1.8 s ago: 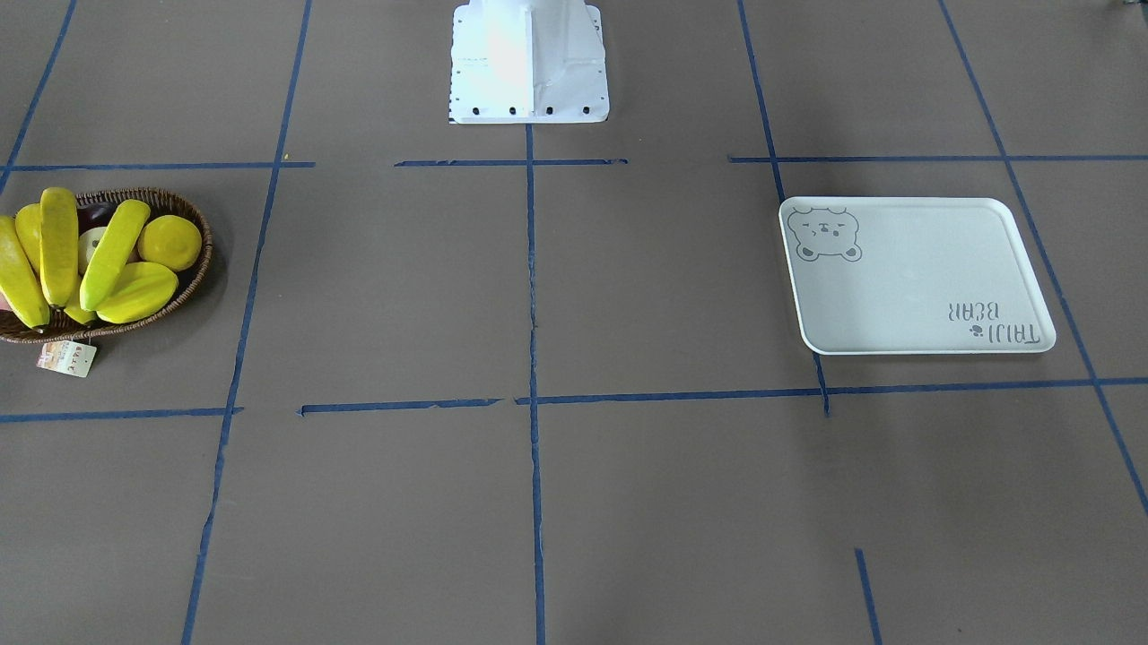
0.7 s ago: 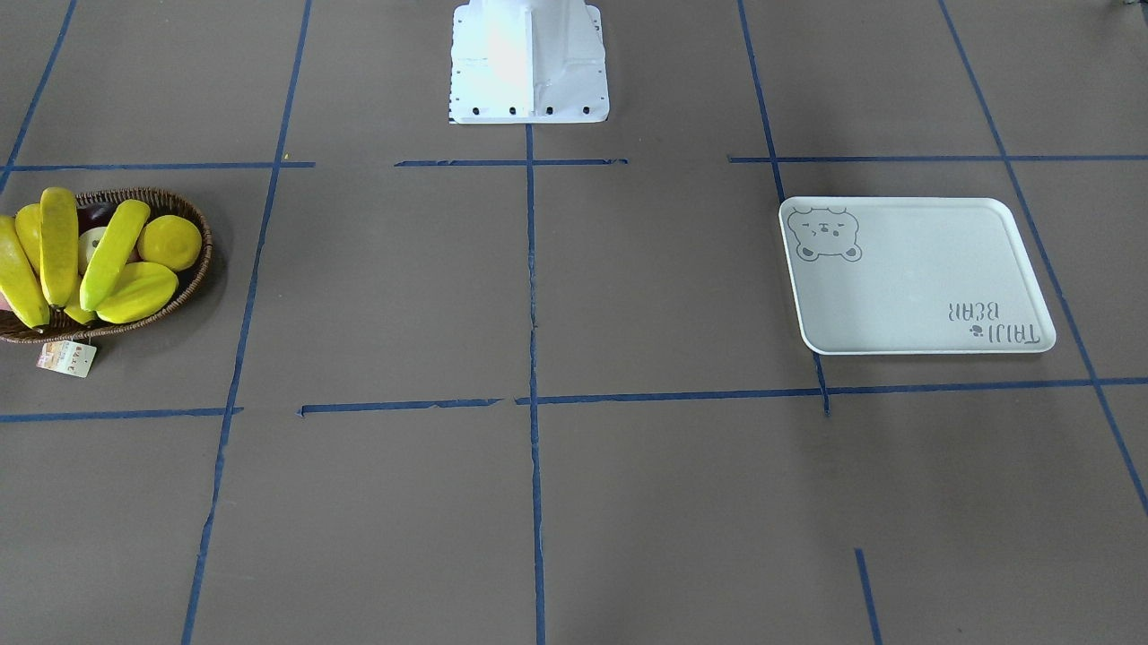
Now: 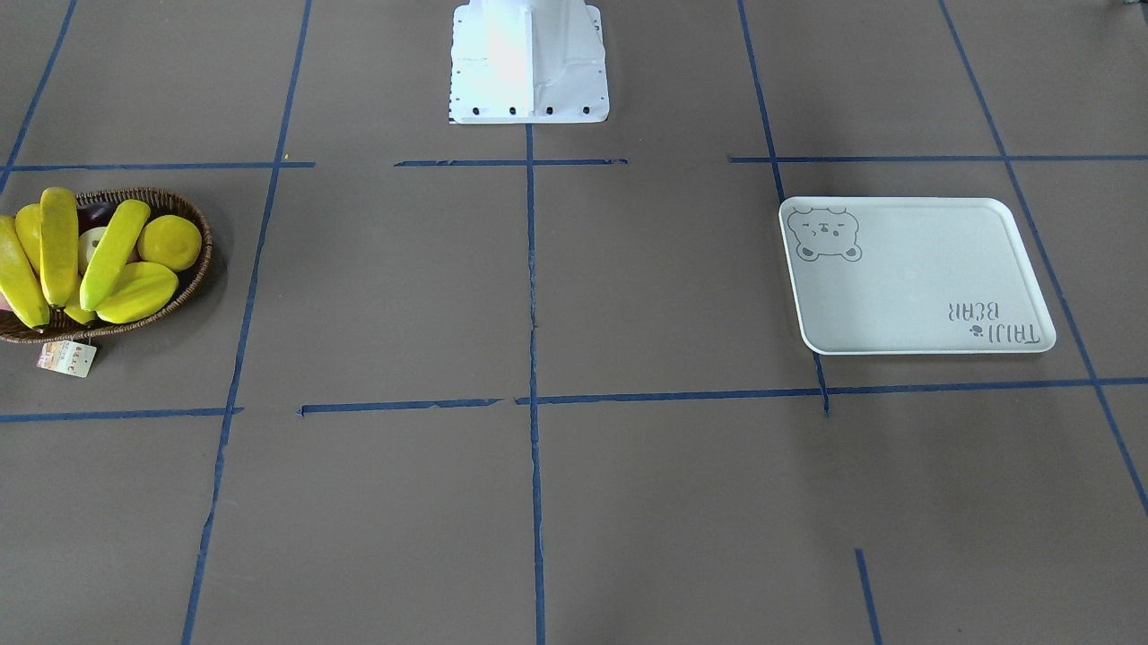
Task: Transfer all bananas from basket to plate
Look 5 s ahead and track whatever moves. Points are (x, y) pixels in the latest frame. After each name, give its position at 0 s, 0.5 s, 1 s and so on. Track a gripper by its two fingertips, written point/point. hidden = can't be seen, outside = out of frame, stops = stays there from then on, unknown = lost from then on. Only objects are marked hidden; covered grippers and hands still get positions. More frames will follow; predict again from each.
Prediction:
robot's left gripper: outside outside outside outside outside outside outside outside/(1119, 195) stops
robot's right gripper: outside outside outside outside outside outside outside (2, 197)/outside (45, 186)/outside (87, 196)/(5, 208) (102, 207)/(31, 218)

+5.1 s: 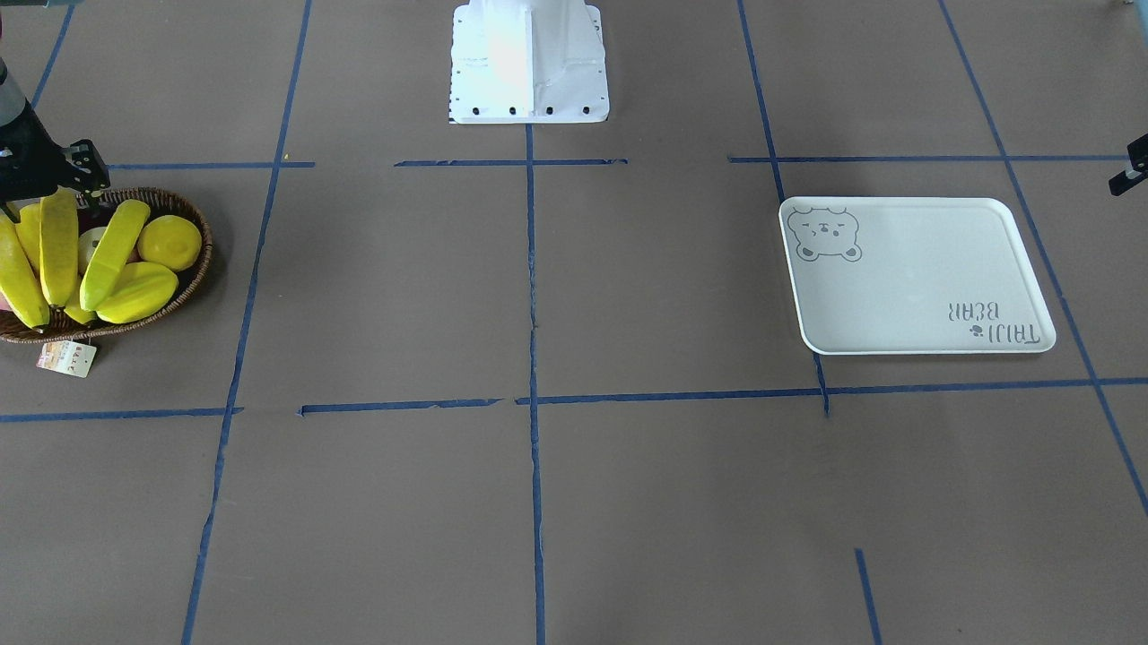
deep yellow banana: (57, 245) (57, 245) (57, 245) (54, 244) (38, 235) (13, 216) (144, 212) (265, 190) (379, 163) (468, 141) (485, 134)
robot's left gripper: outside/(1115, 194) outside/(1108, 191) outside/(1107, 191) outside/(1107, 192) outside/(1108, 193) outside/(1107, 193) outside/(1109, 202) (1093, 235)/(1035, 216) (887, 256)/(832, 241) (698, 239)/(650, 225) (579, 187)/(531, 170)
robot's right gripper: (102, 207)/(32, 219) (99, 216)/(32, 227) (99, 220)/(37, 230) (90, 220)/(49, 227) (49, 202)/(11, 207) (36, 181)/outside (151, 182)/(117, 193) (339, 146)/(307, 158) (451, 116)/(420, 127) (498, 101)/(468, 114) (523, 86)/(493, 103)

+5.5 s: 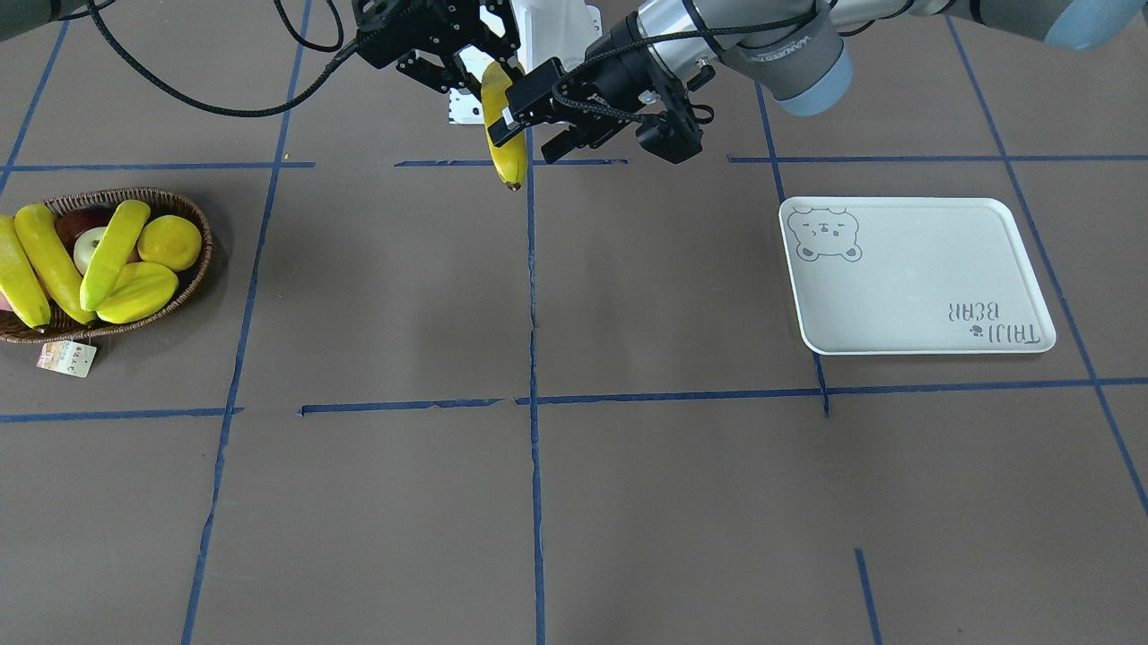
deep yellow banana: (502, 127) (505, 127) (508, 126) (515, 130) (545, 156) (597, 181) (687, 203) (804, 220) (921, 237) (951, 250) (965, 262)
robot's left gripper: (539, 158)/(490, 141) (520, 142)/(471, 125) (500, 136)/(465, 123) (493, 137)/(474, 130) (503, 151)/(485, 145) (584, 205)/(566, 205) (728, 235)/(710, 236) (869, 243)/(850, 246) (936, 263)/(918, 269) (976, 279)/(957, 286) (985, 283)/(967, 290)
robot's right gripper: (528, 84)/(499, 101) (530, 84)/(501, 102) (530, 83)/(501, 101) (534, 76)/(495, 101) (535, 38)/(470, 83) (503, 23)/(437, 67) (450, 70)/(381, 99) (408, 109)/(336, 124) stops

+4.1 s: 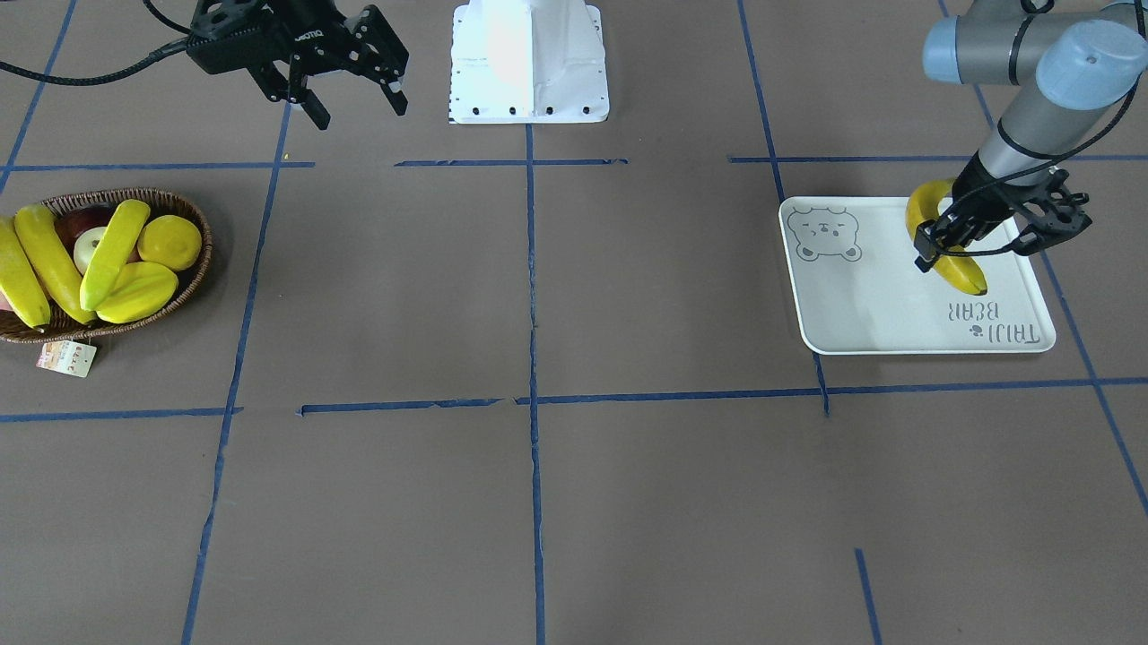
deep yellow banana: (940, 240) (953, 252) (967, 264) (978, 274) stops
robot's left gripper: (943, 266)/(925, 273) (980, 280)/(961, 287) (986, 284)/(967, 291) (1021, 279)/(969, 295) (1022, 271)/(962, 284) (993, 266)/(933, 276) (970, 263)/(912, 272) (957, 263)/(898, 273) stops
robot's right gripper: (406, 112)/(334, 126) (407, 114)/(336, 128) (406, 115)/(334, 128) (402, 116)/(329, 126) (356, 136)/(281, 143) (218, 153)/(137, 154) (162, 171)/(80, 168) (168, 210)/(94, 204) (176, 225)/(106, 219) (169, 228)/(98, 221) (166, 230)/(97, 222)

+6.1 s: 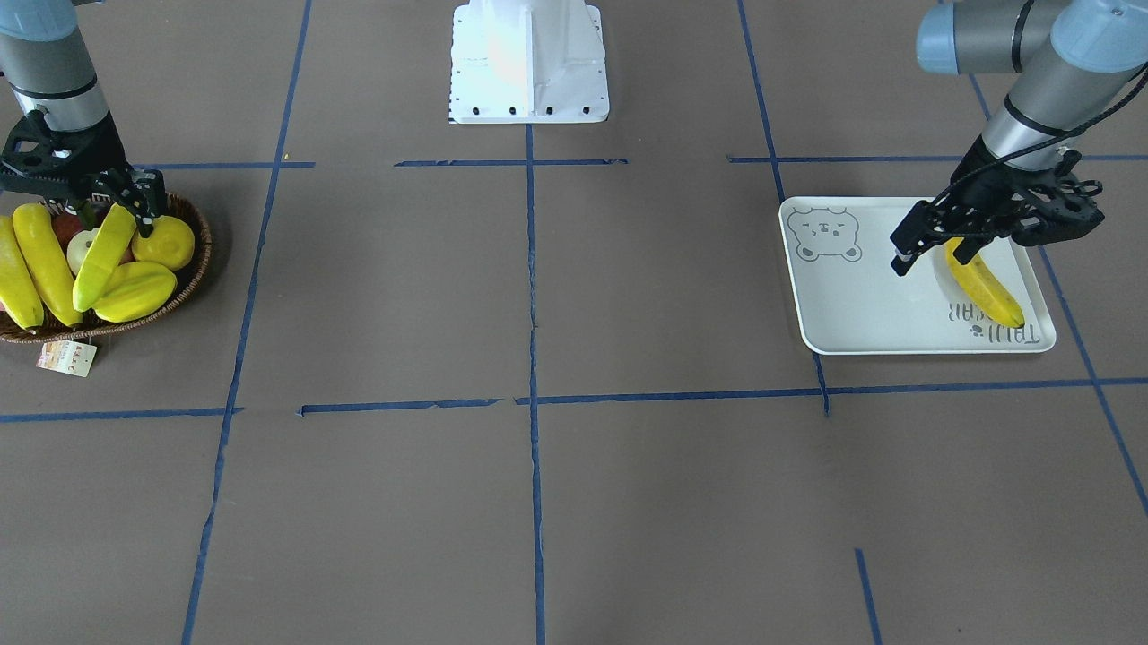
greenish-yellow banana: (102, 256) (89, 257) (75, 258) (61, 213) (139, 187) (273, 181) (369, 162) (463, 143) (501, 134) (508, 133) (513, 135)
robot's left gripper: (955, 264)/(896, 273) (955, 263)/(896, 272) (955, 263)/(896, 272) (954, 263)/(895, 272) (947, 264)/(888, 272) (837, 263)/(782, 270) (723, 261)/(675, 263) (629, 224)/(587, 216) (555, 175)/(509, 159) (519, 157)/(475, 140) (503, 152)/(484, 144)
robot's right gripper: (154, 234)/(103, 228) (139, 239)/(92, 231) (122, 241)/(92, 236) (92, 194)/(58, 189) (155, 169)/(120, 171) (299, 152)/(266, 158) (443, 115)/(415, 123) (506, 106)/(479, 116) (526, 102)/(499, 115) stops

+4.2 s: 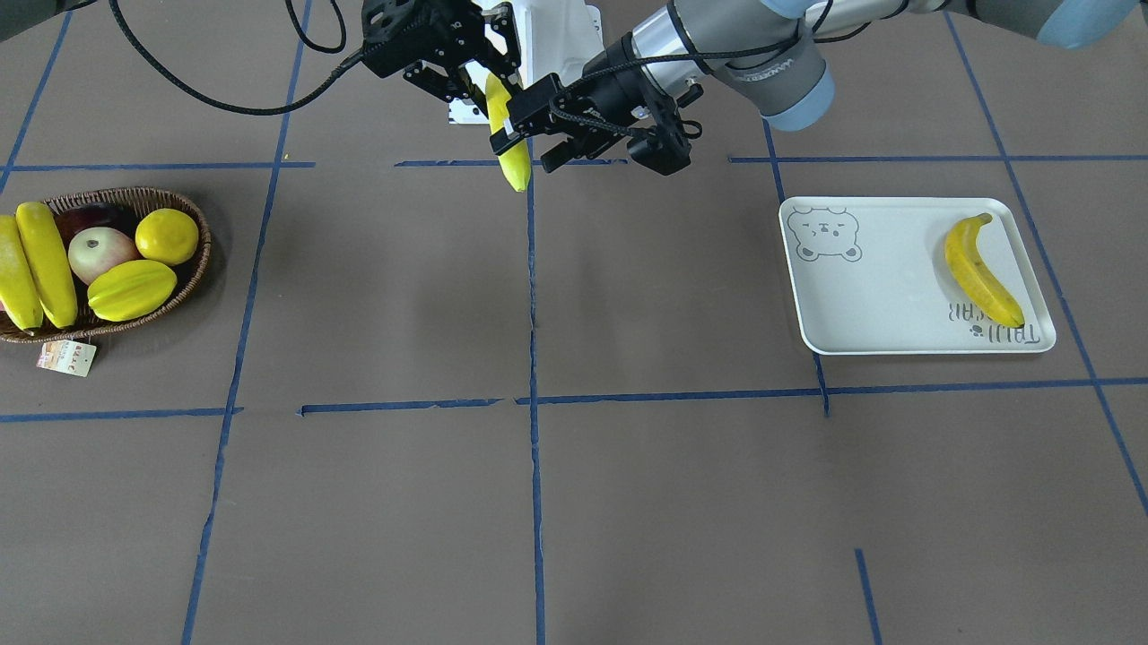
greenish-yellow banana: (506, 133) (510, 134) (515, 135) (531, 146) (604, 199) (751, 223) (845, 240) (912, 254) (941, 263) (948, 275) (949, 283)
robot's left gripper: (535, 164)/(487, 146) (515, 154)/(475, 137) (504, 151)/(484, 143) (514, 166)/(495, 159) (611, 230)/(591, 229) (761, 252)/(737, 256) (864, 260)/(841, 267) (925, 276)/(903, 287) (959, 289)/(938, 301) (972, 284)/(935, 305) (958, 262)/(901, 289)
robot's right gripper: (530, 99)/(503, 112) (531, 98)/(505, 111) (533, 94)/(501, 110) (536, 53)/(472, 90) (495, 40)/(428, 72) (443, 67)/(372, 85) (412, 91)/(340, 103) (407, 96)/(335, 107) (406, 97)/(334, 107) (396, 103)/(324, 111) (325, 124)/(247, 127)

